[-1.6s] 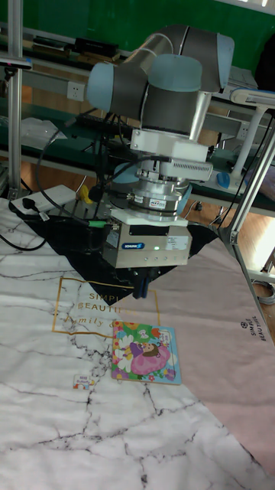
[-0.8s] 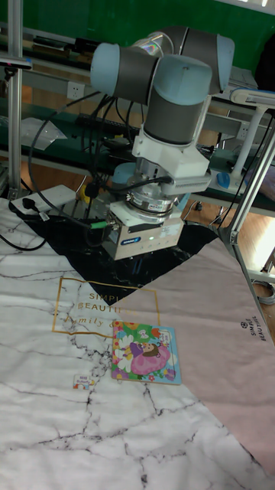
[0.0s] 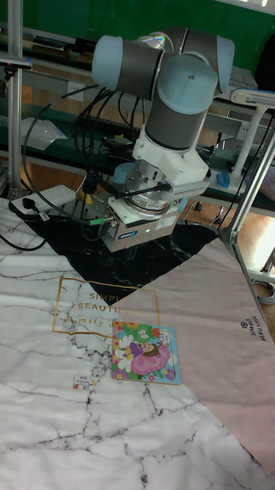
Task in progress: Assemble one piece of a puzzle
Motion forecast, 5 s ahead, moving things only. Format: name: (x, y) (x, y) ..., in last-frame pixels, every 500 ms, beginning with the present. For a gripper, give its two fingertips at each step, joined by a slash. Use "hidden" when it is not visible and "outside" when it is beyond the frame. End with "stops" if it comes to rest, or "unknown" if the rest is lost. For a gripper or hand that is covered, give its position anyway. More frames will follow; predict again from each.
robot gripper: (127, 260)/(133, 259) (108, 289)/(114, 288) (89, 318)/(95, 316) (92, 335)/(99, 333) (92, 343)/(99, 341) (90, 349)/(97, 347) (86, 357)/(93, 354) (72, 376)/(84, 374) (61, 391)/(76, 388) (63, 387)/(77, 382) (64, 383)/(78, 376)

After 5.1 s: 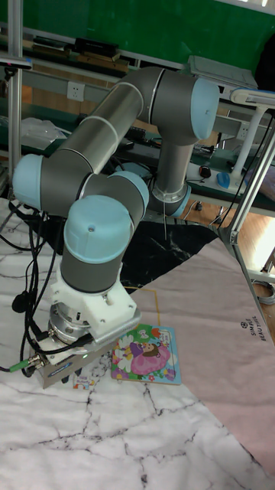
robot gripper: (64, 382)/(78, 375) (66, 383)/(76, 374) (67, 384)/(75, 373) (71, 389)/(77, 376) (74, 393)/(79, 379) (76, 391)/(80, 378) (77, 390)/(81, 376) (78, 391)/(81, 377) (77, 394)/(81, 381) (77, 398)/(80, 384) (70, 401)/(75, 387)

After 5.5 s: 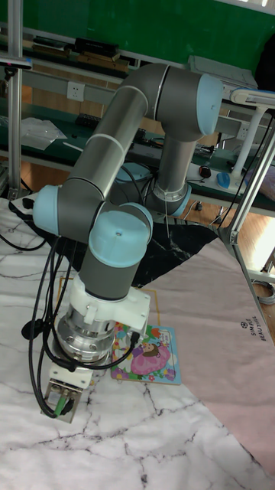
robot gripper: (62, 403)/(67, 390) (66, 402)/(71, 388) (69, 400)/(74, 386) (72, 393)/(77, 380) (75, 387)/(79, 373) (76, 383)/(81, 370) (76, 385)/(80, 371) (75, 390)/(80, 376) (75, 390)/(79, 376) (74, 390)/(79, 376) (74, 386)/(79, 372)

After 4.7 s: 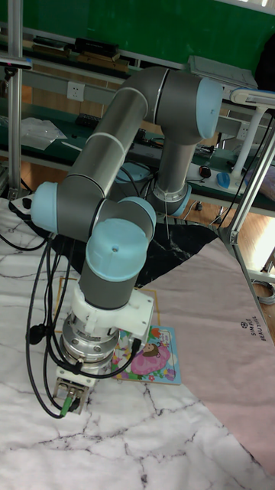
robot gripper: (74, 390)/(79, 376) (74, 383)/(79, 369) (75, 375)/(79, 362) (77, 381)/(81, 367) (78, 388)/(82, 374) (78, 389)/(81, 376) (78, 391)/(81, 377) (80, 391)/(82, 377) (82, 390)/(84, 375) stops

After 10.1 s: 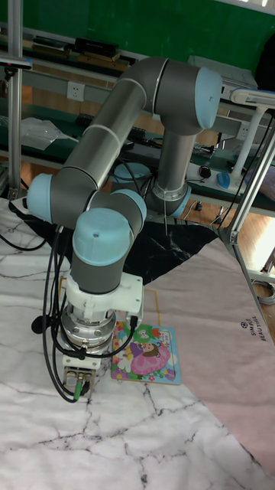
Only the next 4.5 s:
butterfly puzzle piece: hidden hidden hidden hidden (79, 369) (90, 364) (101, 359) (112, 355) (122, 353) (128, 352)
robot gripper: (79, 389)/(81, 375) (78, 386)/(81, 372) (76, 383)/(80, 369) (75, 380)/(80, 366) (73, 375)/(80, 362) (84, 369)/(92, 357) (94, 363)/(105, 353) (104, 359)/(117, 350) (114, 356)/(128, 350) (119, 354)/(135, 349)

